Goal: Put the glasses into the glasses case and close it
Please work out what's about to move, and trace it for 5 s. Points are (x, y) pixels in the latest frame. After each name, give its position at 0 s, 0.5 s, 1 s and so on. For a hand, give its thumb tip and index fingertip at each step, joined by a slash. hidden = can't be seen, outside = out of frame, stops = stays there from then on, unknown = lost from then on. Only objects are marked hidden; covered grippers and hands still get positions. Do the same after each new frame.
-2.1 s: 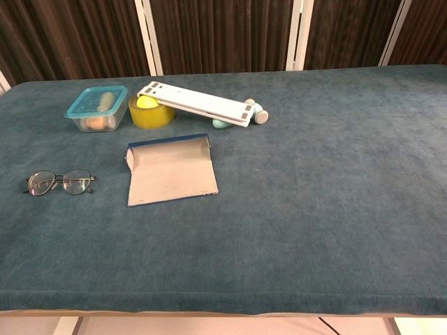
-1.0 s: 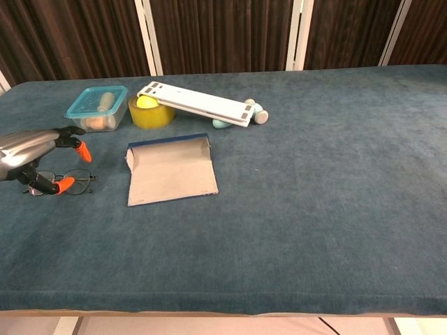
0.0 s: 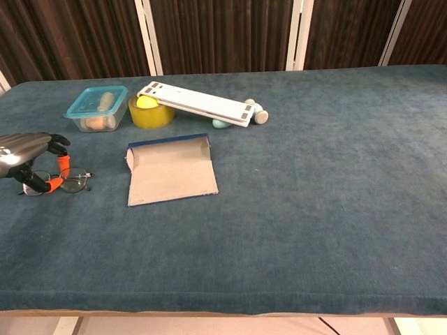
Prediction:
wire-frame glasses: (57, 181) (56, 172) (70, 162) (109, 152) (170, 149) (182, 155) (180, 154) (177, 155) stops
robot hand with orange fingertips: (62, 179)/(66, 177) (59, 166)/(61, 168) (68, 148)/(73, 155) (107, 137)/(111, 145) (168, 131)/(171, 138) (182, 139)/(185, 143) (179, 136)/(183, 140) (177, 137)/(180, 141) (174, 138)/(176, 143) (179, 139)/(188, 133) (193, 147)/(212, 127)

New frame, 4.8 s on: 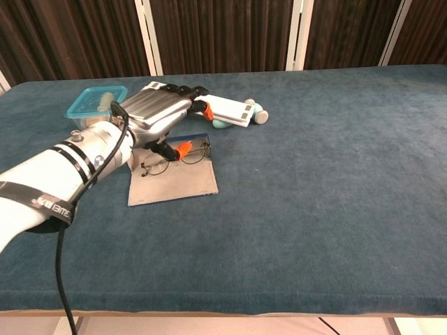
blue folding glasses case: (171, 170) (171, 170) (171, 170) (171, 170) (171, 170) (171, 170) (170, 169) (168, 169) (168, 167) (168, 160) (168, 156)
robot hand with orange fingertips: (191, 144)/(211, 119) (198, 152)/(213, 140) (189, 154)/(200, 148) (160, 179)/(179, 156) (146, 198)/(165, 169) (158, 211)/(169, 186) (161, 209)/(167, 186) (161, 206)/(164, 186) (162, 202)/(161, 186) (157, 184)/(157, 175) (155, 172)/(156, 168)

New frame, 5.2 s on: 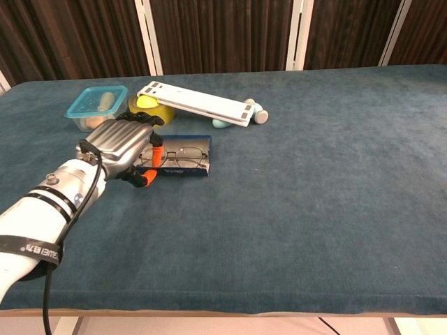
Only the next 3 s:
wire-frame glasses: (172, 158) (176, 167) (170, 172) hidden hidden hidden hidden
blue folding glasses case: (169, 156) (171, 165) (168, 167) (172, 161) (171, 158) (169, 153) (169, 155)
robot hand with orange fingertips: (156, 171)/(156, 167) (149, 161)/(149, 157) (148, 156)/(148, 151) (161, 149)/(161, 143) (163, 145)/(163, 140) (161, 137)/(163, 136) (164, 129)/(173, 107)

